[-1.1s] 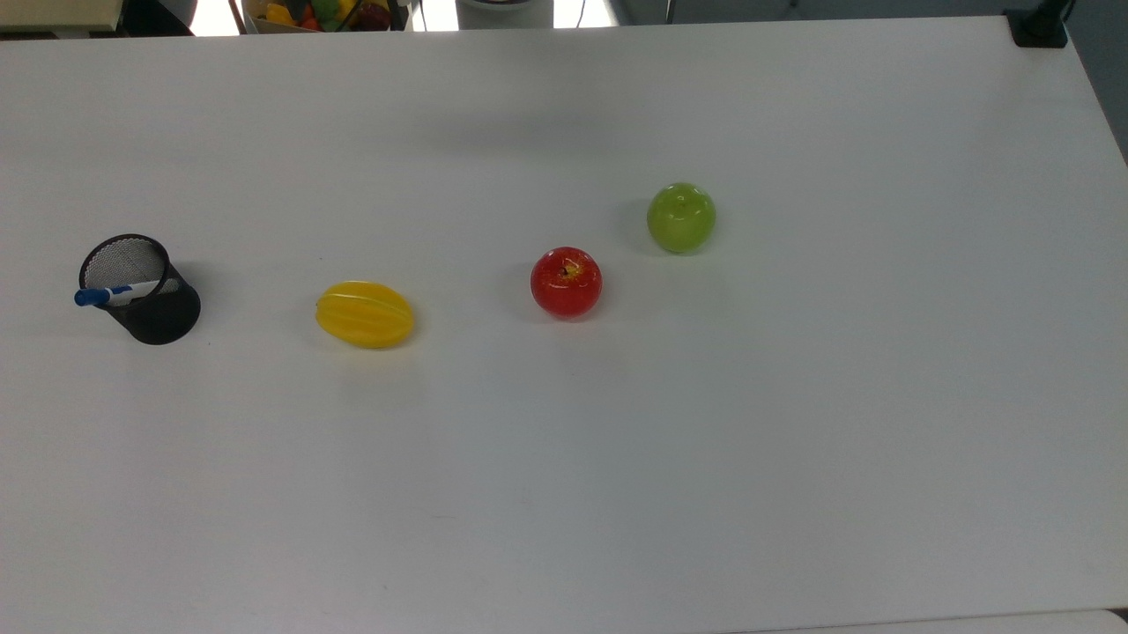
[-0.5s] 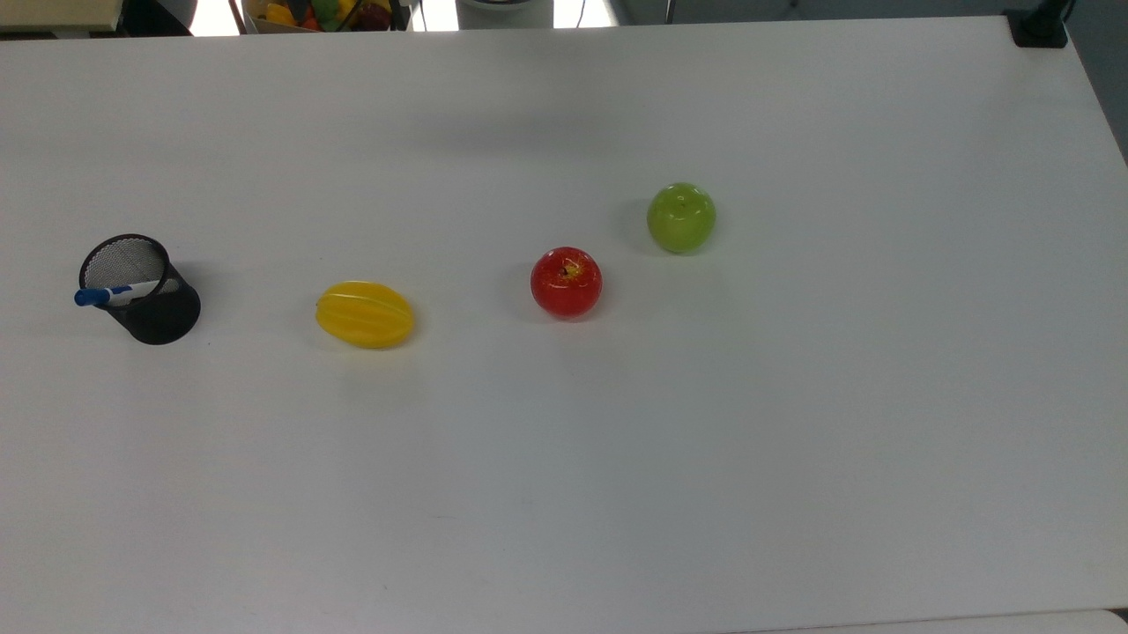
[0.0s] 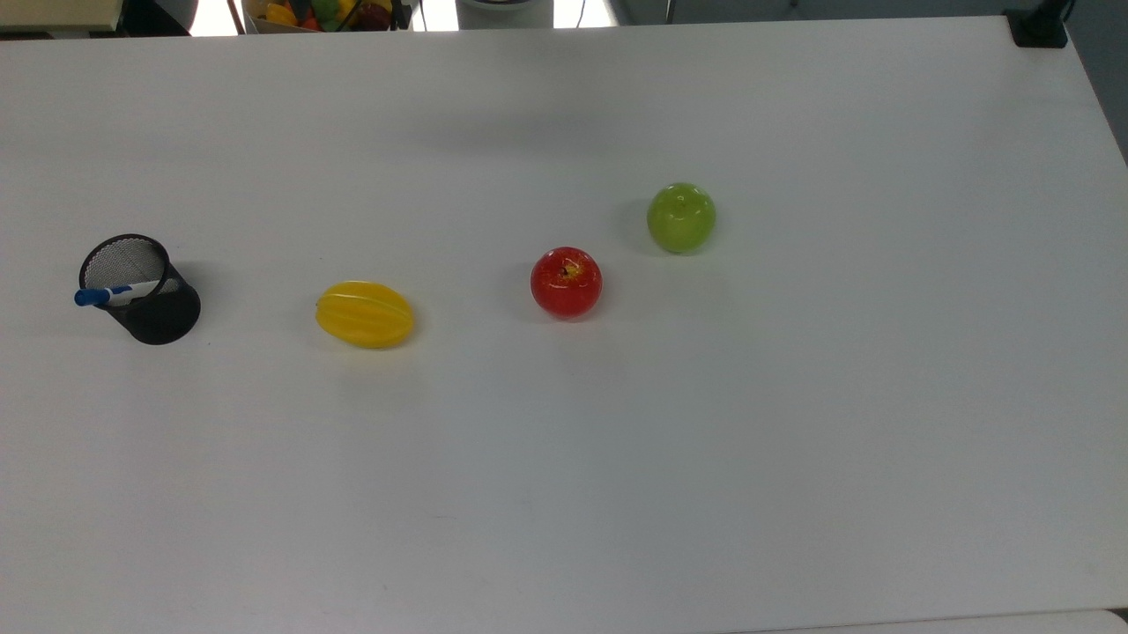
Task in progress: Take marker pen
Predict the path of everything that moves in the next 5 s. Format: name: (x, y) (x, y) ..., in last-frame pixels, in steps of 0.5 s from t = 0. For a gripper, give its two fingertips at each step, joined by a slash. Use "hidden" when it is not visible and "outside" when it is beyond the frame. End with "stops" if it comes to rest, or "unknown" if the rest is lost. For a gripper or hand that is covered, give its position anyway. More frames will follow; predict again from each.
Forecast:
gripper: (308, 15)/(402, 24) (310, 20)/(403, 28) (311, 35)/(403, 45) (320, 48)/(411, 58) (295, 72)/(387, 85) (191, 100)/(283, 123) (141, 155)/(228, 183) (76, 213)/(143, 246) (64, 269)/(114, 297) (70, 307)/(97, 323) (74, 313)/(85, 320)

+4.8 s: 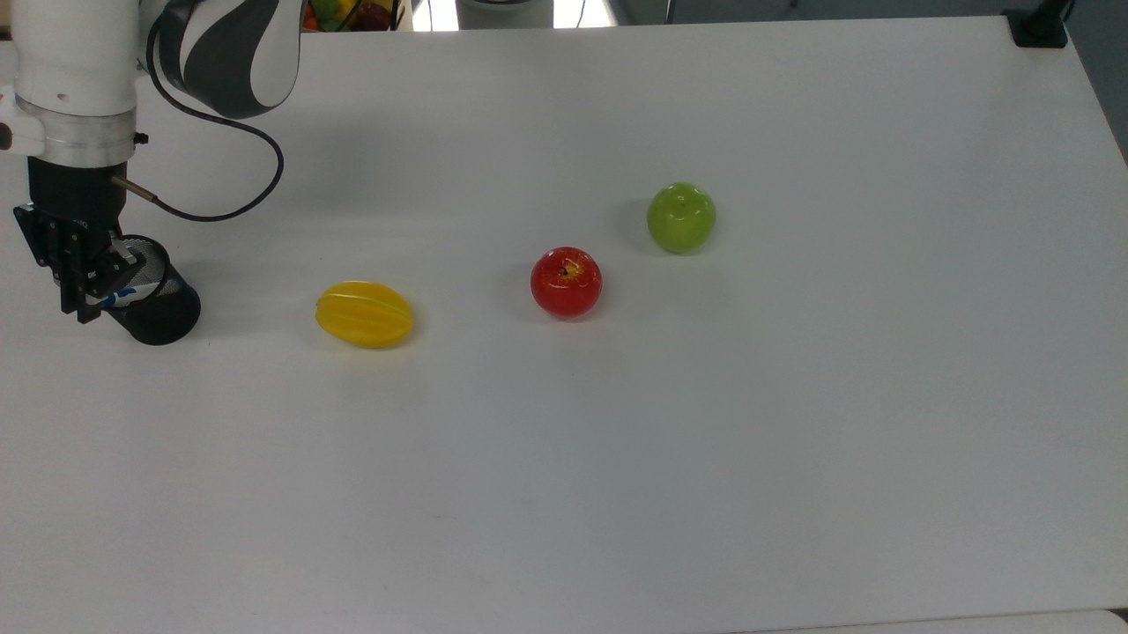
blue and white marker pen: (132, 292) (122, 290) (77, 285) (107, 239) (214, 188) hidden hidden (425, 241) stops
gripper: (74, 313)/(88, 321) (68, 312)/(79, 319) (4, 296)/(17, 304) (10, 266)/(23, 273) (150, 208)/(164, 213) (346, 209)/(361, 211) (389, 241)/(404, 242) (405, 258)/(421, 258) (414, 265)/(438, 266) (399, 265)/(449, 266) (358, 226)/(442, 236)

